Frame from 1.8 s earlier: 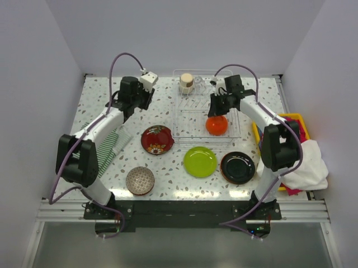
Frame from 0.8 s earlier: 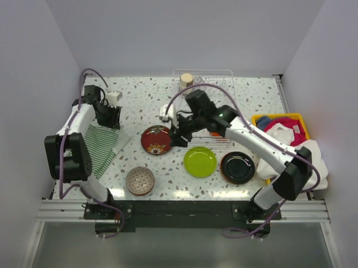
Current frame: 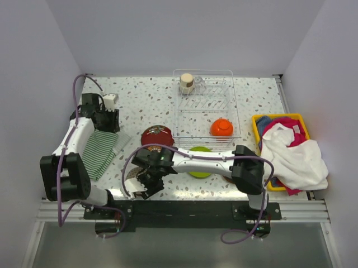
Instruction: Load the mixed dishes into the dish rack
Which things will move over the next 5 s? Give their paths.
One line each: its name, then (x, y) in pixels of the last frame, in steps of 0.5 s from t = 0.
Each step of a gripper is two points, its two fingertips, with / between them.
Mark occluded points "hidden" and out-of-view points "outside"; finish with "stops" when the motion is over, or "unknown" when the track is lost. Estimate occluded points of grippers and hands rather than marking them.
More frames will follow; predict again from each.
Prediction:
brown and white patterned bowl: (139, 180) (139, 180) (140, 181) (141, 181) (141, 181) (141, 181) (141, 179) (158, 129) (184, 105) (191, 107) (192, 113)
robot's left gripper: (112, 128)/(119, 129) (112, 131)/(119, 132) (113, 131)/(120, 132) (114, 131)/(121, 132) (115, 132)/(122, 133) (115, 131)/(122, 133) (115, 133)/(122, 134) (115, 111)/(121, 112) (136, 101)/(141, 102) stops
robot's right gripper: (151, 195)/(146, 188) (149, 196)/(146, 192) (146, 193)/(146, 193) (148, 192)/(147, 191) (152, 195)/(147, 188) (152, 196)/(149, 191) (149, 193)/(148, 192) (150, 142)/(150, 141) (188, 98)/(188, 98) (195, 101)/(195, 102) (195, 108)/(195, 108)

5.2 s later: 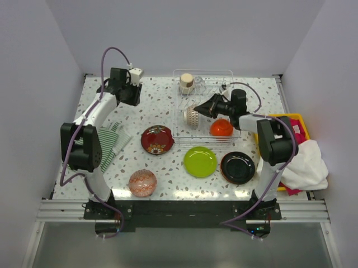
brown and white patterned bowl: (192, 116) (196, 118) (201, 120) (203, 121) (203, 121) (203, 121) (203, 121) (203, 121) hidden (203, 121) (204, 120)
blue zigzag bowl with red interior: (142, 183) (142, 183) (142, 183) (142, 183) (142, 183) (142, 183) (142, 183) (142, 178) (153, 124) (185, 103) (190, 107)
robot's left gripper: (134, 100)/(139, 102) (136, 101)/(141, 103) (137, 100)/(142, 102) (135, 115)/(140, 119) (115, 126)/(121, 128) (110, 124)/(117, 126) (107, 125)/(114, 126) (110, 126)/(116, 127) (120, 99)/(126, 100) (135, 98)/(140, 100) (132, 94)/(137, 97)
robot's right gripper: (195, 110)/(195, 110) (201, 111)/(204, 113) (211, 115)/(216, 114) (203, 117)/(208, 114) (171, 146)/(169, 136) (163, 185)/(156, 177) (158, 195)/(152, 190) (149, 189)/(149, 189) (153, 127)/(153, 127) (186, 103)/(186, 103) (191, 105)/(191, 105)

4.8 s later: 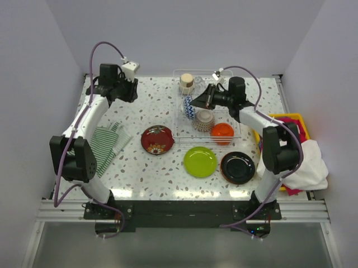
brown and white patterned bowl: (203, 121) (206, 119) (209, 117) stops
blue zigzag bowl with red interior: (189, 107) (192, 108) (193, 106) (188, 117) (186, 123) (193, 124) (196, 129) (198, 133) stops
robot's left gripper: (132, 94)/(137, 96) (132, 96)/(137, 98) (133, 98)/(138, 100) (132, 100)/(137, 102) (133, 101)/(138, 104) (135, 100)/(140, 102) (135, 98)/(140, 100) (135, 98)/(140, 100) (139, 118)/(144, 121) (145, 125)/(150, 127) (150, 129)/(151, 129)
robot's right gripper: (190, 104)/(190, 104) (194, 104)/(194, 104) (195, 102)/(195, 102) (188, 113)/(188, 113) (189, 118)/(189, 118) (196, 119)/(199, 120) (207, 124)/(213, 122) (197, 115)/(204, 107) (189, 112)/(195, 103) (191, 111)/(199, 104) (192, 113)/(201, 107)

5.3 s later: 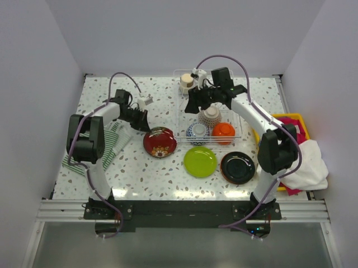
red floral plate: (160, 142) (150, 137) (146, 130) (148, 126) hidden hidden hidden hidden hidden hidden (225, 94)
robot's left gripper: (150, 131)/(150, 131) (136, 123)/(136, 123) (139, 114)/(139, 115) (126, 93)/(135, 97) (119, 80)/(129, 80) (122, 83)/(132, 83) (124, 85)/(133, 85) (124, 85)/(134, 86) (127, 85)/(136, 86) (130, 88)/(139, 88) (136, 95)/(145, 96)
robot's right gripper: (185, 111)/(192, 106) (164, 121)/(168, 116) (153, 124)/(156, 120) (161, 115)/(162, 115) (206, 73)/(208, 73) (227, 81)/(229, 81) (232, 84)/(234, 84) (231, 84)/(232, 84) (233, 81)/(235, 81) (231, 86)/(233, 86) (225, 92)/(236, 91)

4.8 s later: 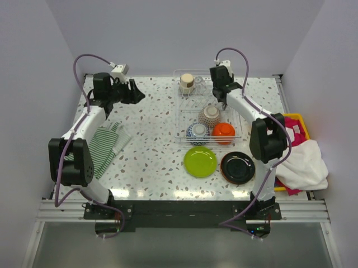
lime green plate: (200, 162) (200, 162) (200, 162) (200, 162) (200, 162) (200, 163) (195, 165) (186, 164) (184, 157) (181, 149) (193, 104)
robot's left gripper: (136, 94)/(144, 95) (145, 118)/(152, 119) (162, 156)/(168, 157) (167, 166)/(173, 165) (178, 165)/(184, 163) (184, 165)/(187, 164) (177, 164)/(177, 164) (170, 163)/(170, 163) (166, 148)/(166, 148) (164, 144)/(164, 144) (127, 95)/(136, 95)
robot's right gripper: (227, 92)/(233, 91) (226, 88)/(242, 86) (225, 113)/(240, 107) (228, 124)/(243, 117) (235, 127)/(252, 122) (238, 133)/(254, 128) (228, 138)/(243, 130) (207, 156)/(214, 145) (196, 160)/(202, 148) (186, 142)/(187, 141) (196, 102)/(197, 102)

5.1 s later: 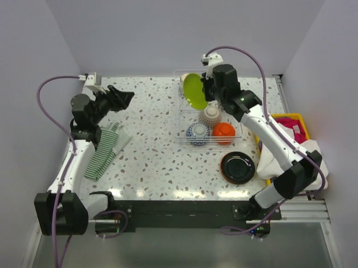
lime green plate: (196, 92) hidden hidden hidden (219, 94) stops
black plate: (237, 168) (237, 168) (237, 168) (237, 168) (237, 168) (237, 168) (237, 168) (236, 168) (234, 168) (221, 168) (212, 169)
robot's left gripper: (124, 92)/(133, 92) (119, 99)/(128, 98) (118, 100)/(126, 99) (119, 103)/(127, 101) (121, 105)/(129, 102) (142, 115)/(150, 116) (140, 118)/(148, 120) (129, 121)/(138, 122) (127, 131)/(135, 132) (128, 134)/(136, 134) (135, 146)/(143, 146)
robot's right gripper: (205, 89)/(206, 89) (226, 77)/(227, 77) (229, 79)/(230, 79) (224, 85)/(225, 85) (218, 91)/(230, 89) (229, 123)/(238, 115) (235, 169)/(236, 159) (232, 167)/(232, 167) (221, 169)/(221, 169) (200, 172)/(200, 172) (191, 165)/(190, 158)

